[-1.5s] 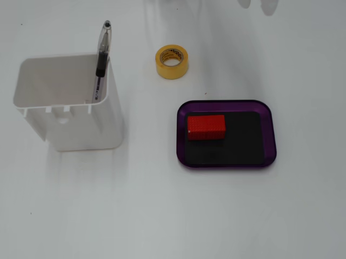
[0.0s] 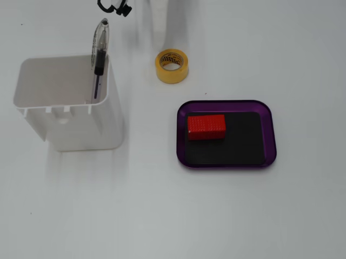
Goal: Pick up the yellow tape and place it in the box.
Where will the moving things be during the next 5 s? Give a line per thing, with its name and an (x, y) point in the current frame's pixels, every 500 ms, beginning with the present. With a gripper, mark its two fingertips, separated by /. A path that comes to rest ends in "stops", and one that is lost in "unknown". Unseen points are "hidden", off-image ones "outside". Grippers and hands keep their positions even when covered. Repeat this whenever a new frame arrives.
yellow tape roll: (172, 66) (172, 66) (179, 63) (213, 51) (247, 38) (252, 99) (250, 124) (242, 134) stops
white robot gripper: (159, 48)/(159, 41) (166, 53)/(166, 46) (178, 55)/(178, 49) (210, 45)/(208, 39) (242, 36)/(239, 29) (247, 96)/(244, 89) (248, 121)/(242, 109) (245, 129)/(235, 111) outside outside (178, 46)/(177, 41)

